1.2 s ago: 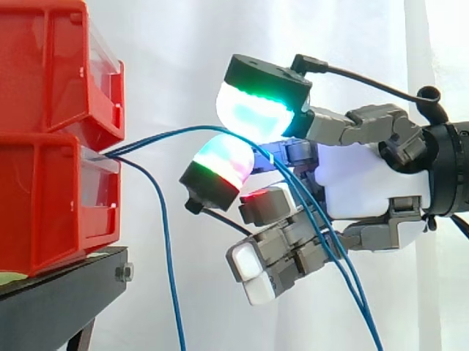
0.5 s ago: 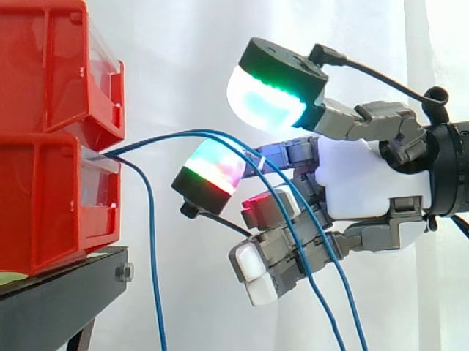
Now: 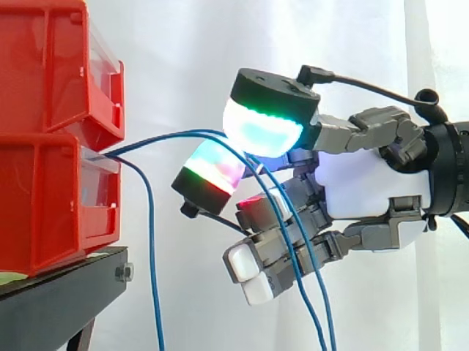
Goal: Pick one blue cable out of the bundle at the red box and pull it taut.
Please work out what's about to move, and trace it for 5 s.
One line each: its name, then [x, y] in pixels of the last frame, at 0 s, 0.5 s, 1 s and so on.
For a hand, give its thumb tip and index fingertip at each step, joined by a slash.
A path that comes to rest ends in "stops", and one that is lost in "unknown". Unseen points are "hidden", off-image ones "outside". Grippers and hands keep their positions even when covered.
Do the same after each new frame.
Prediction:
blue cable with white tag: [267, 173] [267, 169] [270, 172] [270, 171] [270, 170] [269, 172] [268, 171] [279, 173] [291, 195] [281, 224] [281, 222]
plain blue cable: [259, 178] [256, 179] [258, 181] [259, 182] [259, 181] [258, 182] [243, 188] [211, 205] [196, 218] [199, 219] [200, 219]
five-fingered robot hand: [249, 143]/[228, 148] [239, 108]/[225, 146] [235, 126]/[226, 148] [236, 127]/[226, 148] [237, 126]/[226, 148] [236, 132]/[226, 148] [237, 134]/[228, 147] [252, 140]/[243, 153] [276, 173]/[270, 186] [293, 220]/[288, 231] [289, 216]/[285, 228]

